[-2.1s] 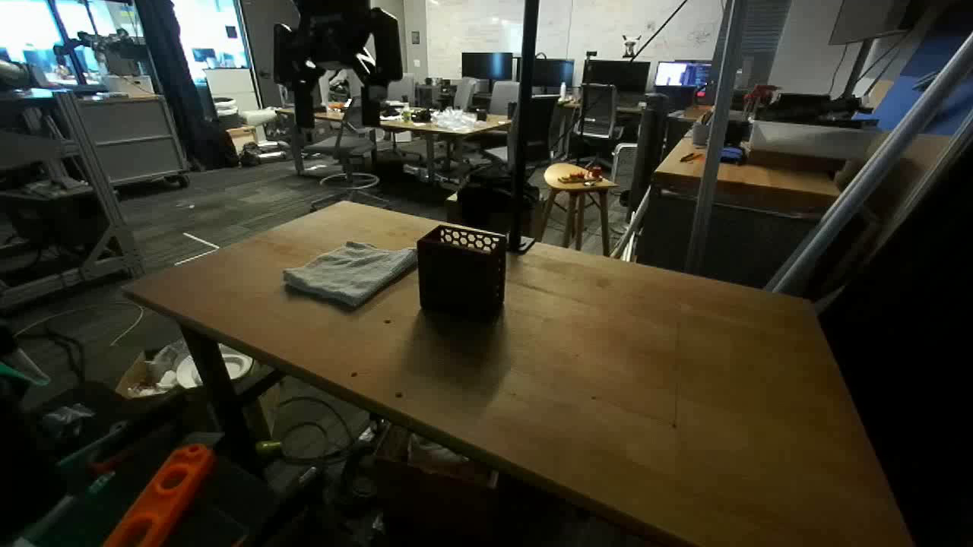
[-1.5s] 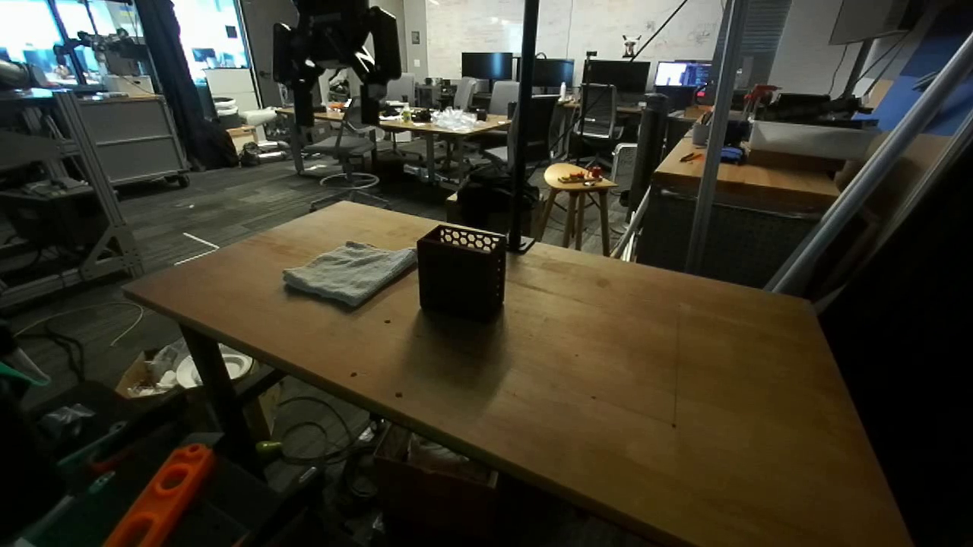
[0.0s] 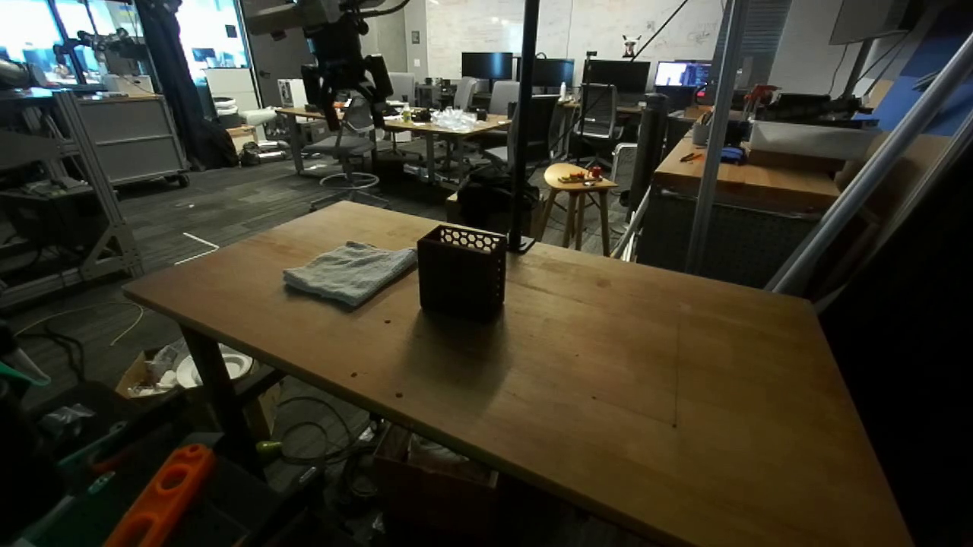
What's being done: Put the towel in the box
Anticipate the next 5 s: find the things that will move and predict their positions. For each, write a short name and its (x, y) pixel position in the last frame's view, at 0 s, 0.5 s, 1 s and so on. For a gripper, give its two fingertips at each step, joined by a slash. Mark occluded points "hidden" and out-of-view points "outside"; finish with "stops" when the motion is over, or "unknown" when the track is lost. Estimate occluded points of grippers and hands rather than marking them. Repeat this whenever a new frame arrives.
light blue towel: (350, 272) (350, 272) (350, 272) (350, 272) (350, 272) (343, 271) (333, 270) (326, 268) (324, 257) (335, 212) (392, 191)
gripper: (381, 128)/(339, 131) (379, 158)/(338, 162) (387, 195)/(348, 196) (385, 234)/(347, 234) (371, 254)/(333, 255) (368, 268)/(330, 268) (348, 270)/(322, 270) (332, 270)/(325, 270) (322, 249)/(319, 249) (336, 205)/(331, 205) (399, 183)/(395, 184)

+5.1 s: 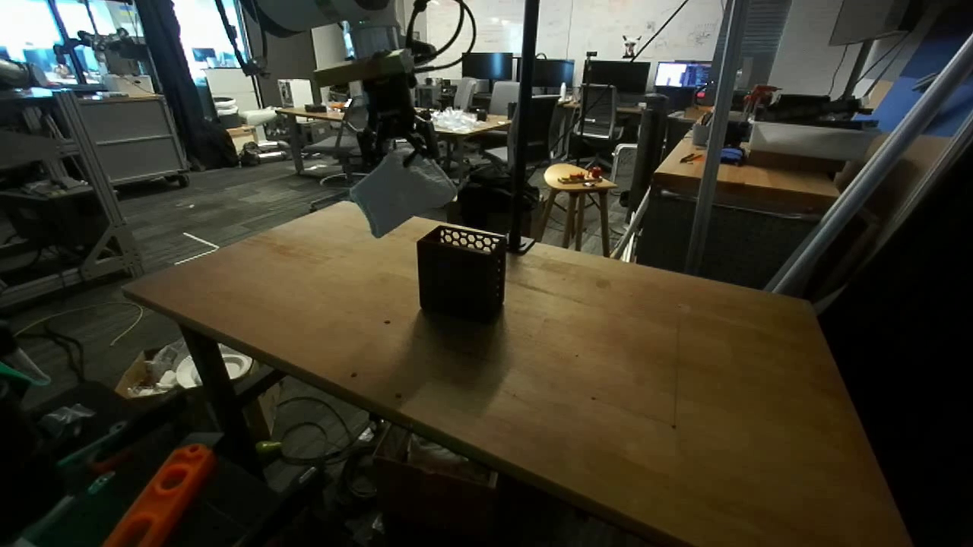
light blue towel: (401, 188) (449, 201) (455, 210) (469, 238) (456, 241) stops
gripper: (409, 184)/(405, 184) (457, 194)/(452, 194) (461, 201)/(457, 202) (475, 230)/(470, 230) (448, 247)/(444, 246) (442, 254)/(438, 253) (451, 253)/(433, 248) (470, 231)/(426, 223) (474, 214)/(426, 208) (463, 207)/(441, 206) (449, 201)/(446, 201)

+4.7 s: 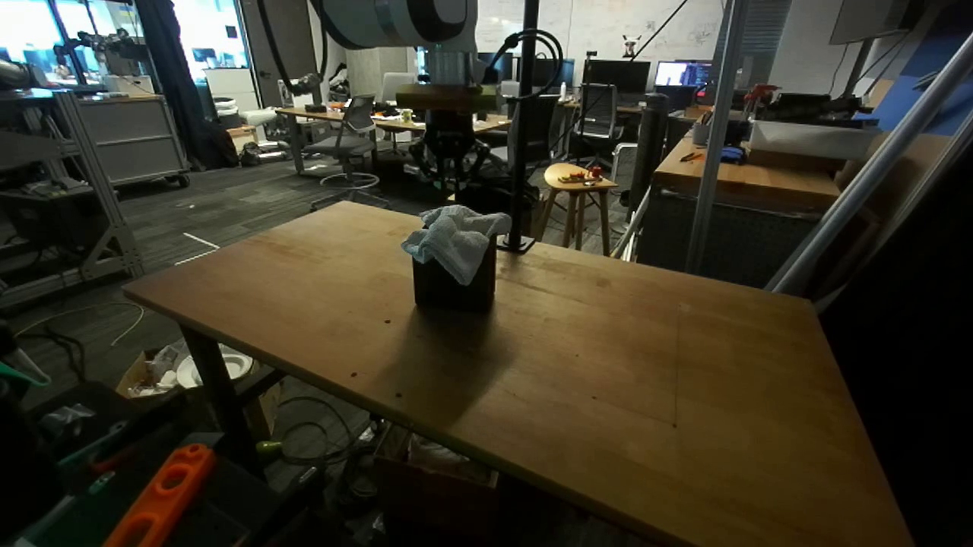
black perforated box: (455, 269) (455, 269) (455, 269) (455, 269) (448, 267) (440, 265) stops
gripper: (458, 204)/(446, 203) (446, 201)/(441, 201) (447, 209)/(442, 209) (455, 222)/(450, 222) (452, 257)/(448, 257) (432, 270)/(428, 269) (429, 269)/(424, 268) (430, 254)/(425, 253) (437, 222)/(432, 221) (447, 212)/(440, 212) (453, 219)/(441, 219)

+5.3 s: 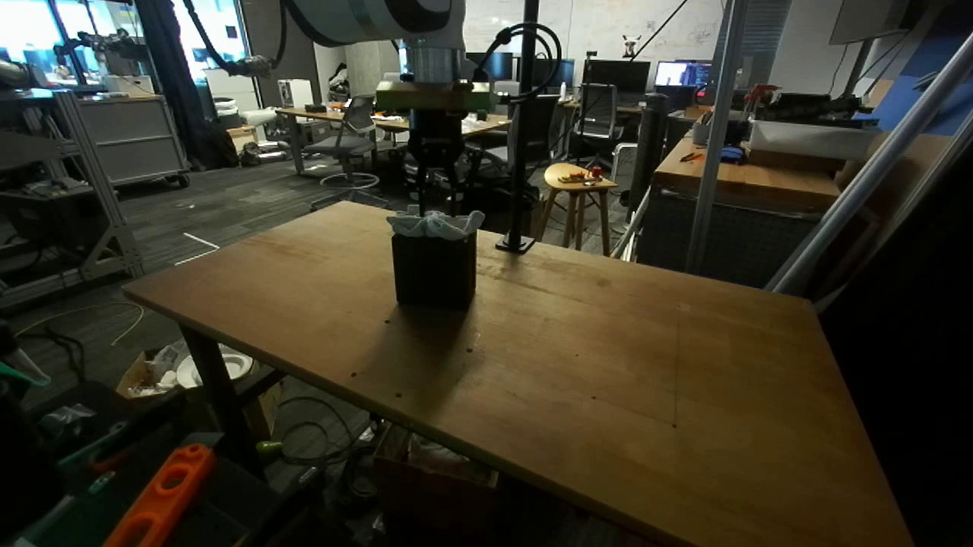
black perforated box: (435, 264) (435, 264) (435, 264) (435, 264) (435, 264) (435, 264) (435, 264) (434, 265) (429, 266) (415, 266) (414, 266)
gripper: (454, 217)/(426, 217) (447, 220)/(421, 220) (455, 220)/(416, 221) (457, 227)/(416, 228) (448, 234)/(432, 234) (446, 211)/(438, 211) (427, 212)/(421, 213) (429, 225)/(422, 225) (422, 254)/(416, 254) (409, 274)/(403, 273) (410, 273)/(401, 272)

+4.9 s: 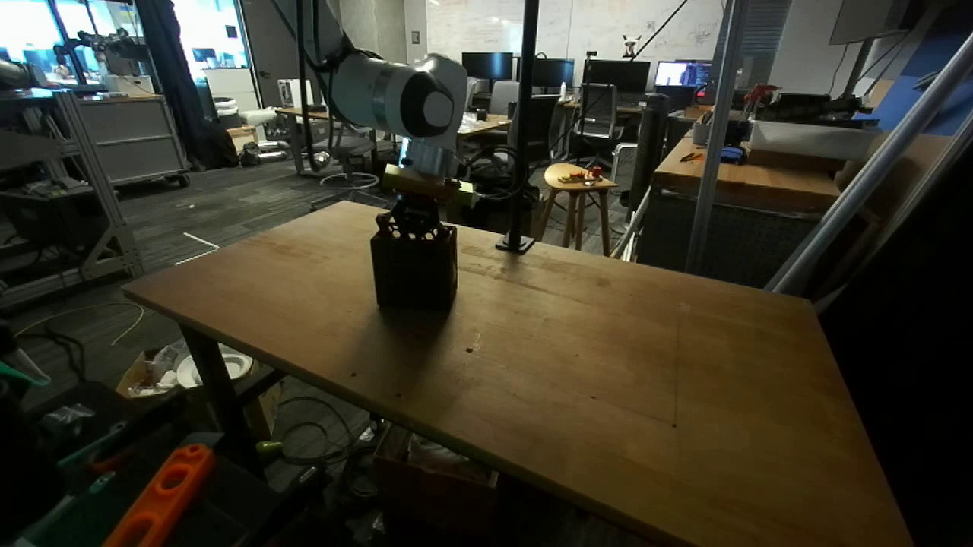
black perforated box: (414, 266) (416, 266) (417, 266) (417, 266) (417, 266) (417, 266) (420, 265) (426, 264) stops
gripper: (408, 274)/(401, 273) (432, 252)/(403, 248) (448, 232)/(418, 230) (431, 233)/(426, 233) (438, 241)/(432, 240) (446, 240)/(439, 240) (458, 234)/(451, 234) (458, 240)/(451, 240) (460, 246)/(453, 246) (457, 254)/(451, 254) (457, 254)/(451, 253)

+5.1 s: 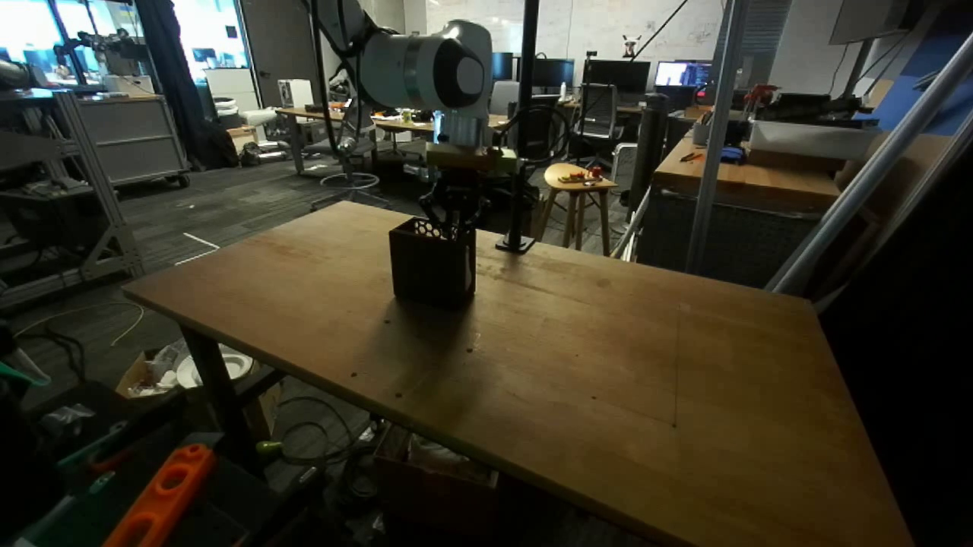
gripper: (457, 254)/(451, 253) (448, 254)/(442, 254) (432, 254)/(425, 253) (434, 258)/(428, 258) (435, 257)/(428, 257) (442, 256)/(436, 255) stops

